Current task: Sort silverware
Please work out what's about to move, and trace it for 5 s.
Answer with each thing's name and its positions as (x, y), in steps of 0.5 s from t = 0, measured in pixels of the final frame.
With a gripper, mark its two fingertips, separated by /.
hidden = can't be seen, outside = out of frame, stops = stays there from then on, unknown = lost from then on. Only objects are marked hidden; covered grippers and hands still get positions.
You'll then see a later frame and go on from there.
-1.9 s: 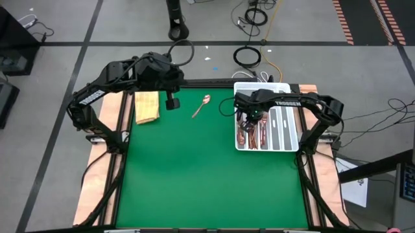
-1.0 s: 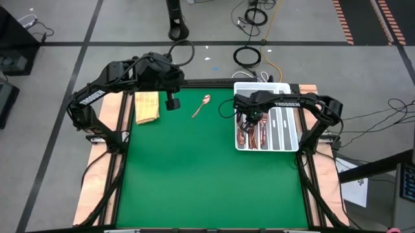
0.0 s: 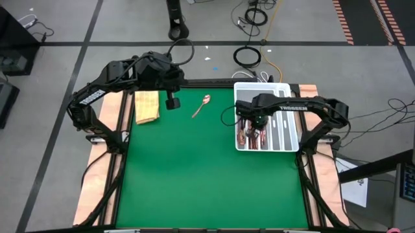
copper spoon: (202, 106) (202, 106) (202, 106) (202, 106) (203, 106) (212, 108) (216, 107) stops
robot's left gripper: (187, 81)/(187, 82) (191, 93)/(191, 93) (205, 98)/(208, 103) (199, 101)/(204, 105) (198, 109)/(200, 111) (209, 109)/(209, 109) (227, 101)/(227, 101) (215, 91)/(215, 95) (217, 100)/(217, 106) stops
robot's right gripper: (259, 127)/(259, 127) (263, 113)/(263, 113) (276, 114)/(277, 111) (275, 114)/(278, 111) (270, 113)/(273, 110) (270, 116)/(272, 113) (271, 118)/(273, 114) (272, 120)/(274, 116) (271, 120)/(274, 115) (270, 119)/(274, 114) (268, 117)/(271, 112)

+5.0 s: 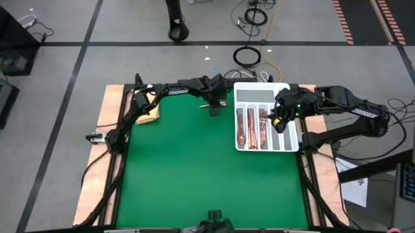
robot's left gripper: (219, 102)/(220, 105) (220, 103)/(220, 105) (224, 99)/(224, 99) (189, 80)/(189, 80) (152, 61)/(152, 61) (146, 67)/(147, 68) (146, 68)/(146, 68) (146, 68)/(146, 68) (145, 67)/(146, 68) (150, 68)/(150, 68) (151, 71)/(151, 71)
robot's right gripper: (268, 117)/(271, 112) (267, 117)/(271, 112) (268, 112)/(272, 107) (238, 95)/(241, 89) (228, 112)/(230, 103) (225, 109)/(226, 99) (224, 114)/(225, 104) (225, 106)/(227, 100) (226, 107)/(226, 107) (229, 92)/(229, 92) (225, 100)/(225, 100)

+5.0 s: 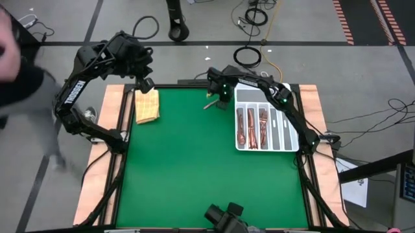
copper spoon: (216, 102) (216, 102) (216, 102) (212, 105) (209, 111) (207, 114) (207, 118) (206, 125) stops
robot's left gripper: (151, 71)/(151, 71) (151, 71)/(151, 72) (151, 71)/(152, 71) (151, 71)/(152, 71) (160, 73)/(161, 73) (163, 82)/(163, 82) (163, 82)/(163, 82) (162, 84)/(162, 84) (158, 85)/(158, 85) (145, 81)/(146, 81) (146, 81)/(146, 81)
robot's right gripper: (225, 100)/(225, 100) (218, 101)/(218, 101) (227, 90)/(227, 90) (225, 97)/(225, 97) (218, 114)/(218, 114) (218, 103)/(218, 103) (216, 113)/(216, 113) (218, 127)/(218, 127) (206, 132)/(206, 132) (207, 128)/(209, 118) (213, 131)/(216, 124)

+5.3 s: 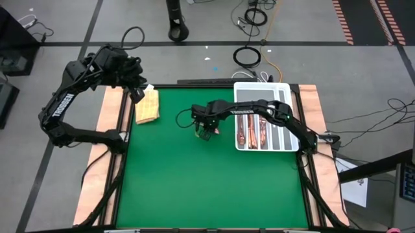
copper spoon: (206, 127) (211, 121) (226, 108) (246, 101) (244, 117) (241, 126) stops
robot's left gripper: (146, 81)/(146, 81) (146, 80)/(146, 81) (146, 81)/(147, 82) (148, 80)/(148, 81) (152, 77)/(152, 77) (153, 77)/(153, 78) (153, 77)/(154, 77) (154, 56)/(154, 56) (162, 90)/(162, 91) (165, 108)/(164, 108) (164, 117)/(164, 118)
robot's right gripper: (213, 129)/(214, 128) (205, 126)/(205, 126) (226, 107)/(226, 107) (250, 100)/(250, 100) (242, 119)/(242, 119) (240, 128)/(240, 128) (241, 128)/(246, 128) (265, 113)/(264, 108) (295, 134)/(292, 125) (277, 142)/(272, 134) (270, 143)/(266, 136)

